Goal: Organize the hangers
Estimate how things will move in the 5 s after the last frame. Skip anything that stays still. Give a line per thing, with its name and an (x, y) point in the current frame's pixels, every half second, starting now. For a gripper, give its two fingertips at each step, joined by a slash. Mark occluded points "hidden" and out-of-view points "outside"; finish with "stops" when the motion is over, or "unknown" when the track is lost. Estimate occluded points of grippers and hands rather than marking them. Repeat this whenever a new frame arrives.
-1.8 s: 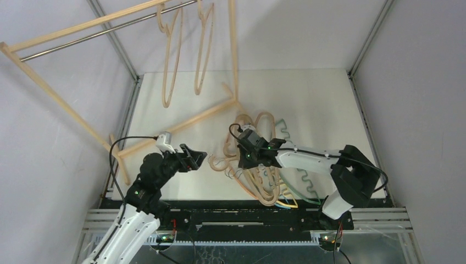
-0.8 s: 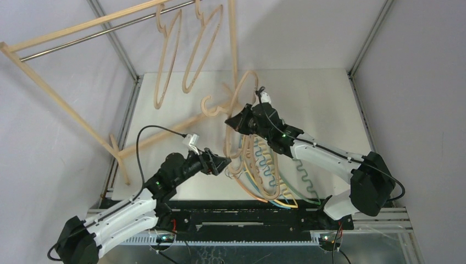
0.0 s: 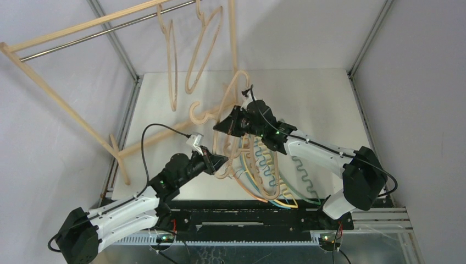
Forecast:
beige plastic hanger: (226, 123) (187, 115) (171, 122) (116, 76) (133, 65) (134, 53) (139, 47) (146, 43) (150, 40) (150, 41) (145, 57)
robot's left gripper: (226, 157)/(226, 157) (198, 149)/(198, 149) (181, 153)/(181, 153) (143, 116)/(143, 116) (149, 105)/(150, 105) (149, 95)/(149, 95) (153, 87)/(153, 86) (159, 82)/(159, 82) (168, 73)/(168, 73) (168, 75)/(170, 74) (171, 72)/(176, 70)
robot's right gripper: (215, 129)/(215, 129) (224, 134)/(235, 136) (249, 134)/(261, 137) (261, 141)/(273, 144) (270, 142)/(282, 146) (272, 141)/(283, 145) (274, 140)/(285, 144) (275, 142)/(287, 146) (278, 143)/(289, 147) stops

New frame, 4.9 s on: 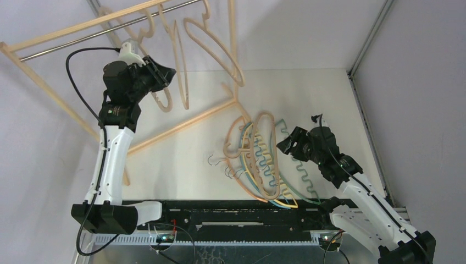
beige plastic hanger: (142, 57) (154, 59) (165, 61) stops
beige plastic hanger: (261, 155) (261, 155) (261, 155) (261, 155) (261, 155) (259, 155) (257, 144) (247, 141) (227, 129) (209, 128) (199, 129)
robot's left gripper: (169, 72)/(174, 70) (173, 73)/(183, 70) (171, 78)/(189, 75) (155, 83)/(176, 83) (149, 111)/(171, 111) (165, 137)/(184, 138) (181, 151)/(196, 153) (199, 153)/(209, 158) (212, 158)/(223, 163) (214, 156)/(224, 160) (215, 159)/(215, 159)
robot's right gripper: (278, 145)/(290, 149) (279, 146)/(290, 150) (279, 146)/(292, 151) (277, 150)/(290, 155) (268, 160)/(282, 163) (270, 159)/(276, 161) (273, 152)/(273, 152) (266, 149)/(266, 149) (243, 135)/(243, 135) (224, 140)/(224, 140) (221, 142)/(221, 142)

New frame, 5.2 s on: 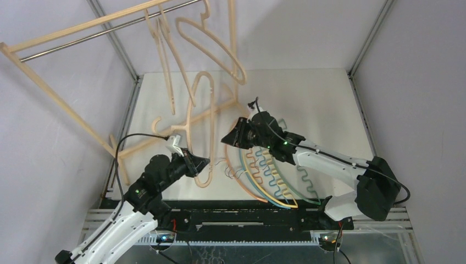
beige plastic hanger: (163, 63) (165, 64) (166, 63) (167, 63) (165, 58) (167, 56) (163, 59) (167, 59) (184, 54) (201, 48) (222, 44)
beige plastic hanger: (197, 129) (170, 131) (148, 94) (127, 58) (121, 52) (122, 44) (126, 40) (144, 35) (167, 31) (186, 26) (206, 27)
beige plastic hanger: (177, 59) (178, 60) (180, 59) (182, 59) (178, 56) (178, 55) (177, 54) (174, 54) (186, 52) (205, 47) (225, 43)
beige plastic hanger: (210, 46) (212, 39) (210, 42) (209, 44) (211, 44) (212, 43) (210, 42) (210, 44) (208, 45) (210, 45) (228, 41)
robot's left gripper: (209, 159)/(209, 159) (183, 158)/(184, 158) (146, 123)/(146, 123) (146, 93)/(146, 93) (141, 88)/(141, 88) (141, 81)/(142, 80) (144, 77)/(144, 77) (162, 69)/(164, 69) (181, 67)/(185, 67) (200, 59)/(203, 59) (219, 60)/(224, 61)
robot's right gripper: (223, 139)/(227, 140) (241, 128)/(249, 129) (255, 129)/(262, 131) (266, 126)/(273, 129) (268, 125)/(275, 128) (269, 125)/(276, 128) (269, 127)/(279, 131) (271, 129)/(281, 133) (276, 128)/(286, 133) (277, 128)/(287, 133) (280, 130)/(289, 135)

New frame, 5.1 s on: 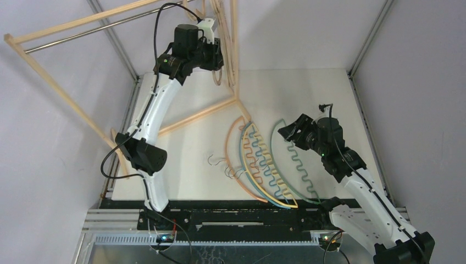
beige plastic hanger: (209, 28) (204, 46) (198, 49) (196, 48) (201, 49) (197, 48) (200, 49) (198, 49) stops
green wavy hanger: (290, 164) (290, 164) (290, 164) (290, 164) (290, 164) (290, 164) (289, 161) (272, 141) (255, 136) (239, 130) (232, 137)
robot's left gripper: (219, 60)/(225, 61) (206, 65)/(226, 71) (192, 65)/(214, 74) (180, 93)/(201, 102) (185, 139)/(202, 142) (190, 148)/(206, 151) (193, 146)/(207, 150) (222, 160)/(234, 168) (231, 159)/(244, 168) (234, 160)/(247, 168) (228, 159)/(239, 163)
robot's right gripper: (280, 130)/(290, 135) (280, 130)/(290, 136) (280, 132)/(290, 138) (276, 147)/(290, 152) (272, 168)/(287, 171) (276, 168)/(282, 169) (280, 159)/(280, 159) (266, 131)/(266, 131) (246, 125)/(246, 125) (229, 121)/(229, 121) (224, 132)/(224, 132)

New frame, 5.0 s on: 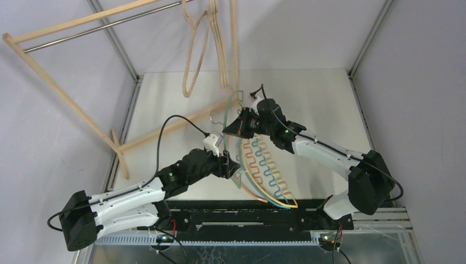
green wavy hanger: (232, 137) (225, 140) (202, 138) (164, 109) (147, 68) (149, 56) (156, 46) (170, 40) (184, 45) (184, 46) (186, 52)
robot's left gripper: (228, 159)/(239, 164) (227, 159)/(229, 159) (198, 155)/(199, 155) (156, 128)/(158, 128) (143, 88)/(146, 88) (145, 72)/(147, 71) (152, 65)/(154, 65) (167, 61)/(169, 61) (189, 60)/(191, 61) (181, 62)/(203, 66) (167, 83)/(191, 87)
robot's right gripper: (224, 132)/(224, 132) (223, 138)/(223, 138) (236, 130)/(246, 135) (263, 127)/(273, 133) (276, 125)/(286, 132) (280, 127)/(289, 134) (283, 127)/(293, 135) (284, 129)/(293, 137) (283, 131)/(292, 140) (281, 134)/(292, 142) (267, 150)/(281, 154)

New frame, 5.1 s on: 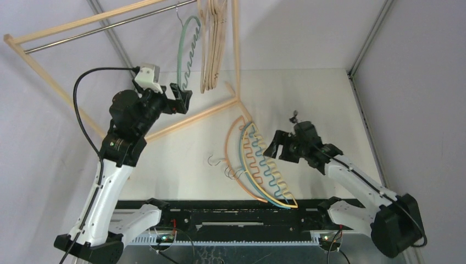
beige plastic hanger: (213, 44) (214, 45) (218, 44) (218, 41) (219, 38) (223, 35) (222, 36) (219, 41) (218, 42) stops
beige plastic hanger: (216, 44) (216, 44) (221, 43) (222, 40) (224, 37) (226, 34) (225, 35) (222, 40) (223, 40) (222, 42) (218, 43)
beige plastic hanger: (218, 43) (219, 44) (224, 42) (225, 39) (228, 36) (229, 32) (227, 33) (226, 38) (226, 39) (226, 40) (221, 42)
green wavy hanger: (187, 53) (189, 53) (197, 53) (198, 51) (198, 49) (191, 53) (188, 56) (187, 53) (185, 56) (187, 53) (191, 52)
yellow wavy hanger: (263, 168) (263, 168) (262, 167) (243, 145) (220, 120) (201, 118) (193, 121) (191, 126) (161, 101) (144, 68) (140, 53)
robot's left gripper: (167, 87)/(190, 91) (165, 109)/(188, 114) (167, 123)/(188, 128) (173, 131)/(192, 137) (194, 153)/(207, 158) (200, 147)/(215, 152) (197, 139)/(205, 140) (194, 144)/(196, 144) (169, 122)/(171, 122) (145, 90)/(147, 89) (146, 77)/(147, 77)
robot's right gripper: (264, 154)/(279, 157) (247, 174)/(261, 171) (249, 175)/(249, 175) (232, 146)/(232, 146) (210, 111)/(210, 111) (191, 108)/(191, 108) (180, 114)/(180, 114) (193, 119)/(195, 121) (224, 130)/(232, 135) (257, 141)/(268, 144) (264, 142)/(275, 145)

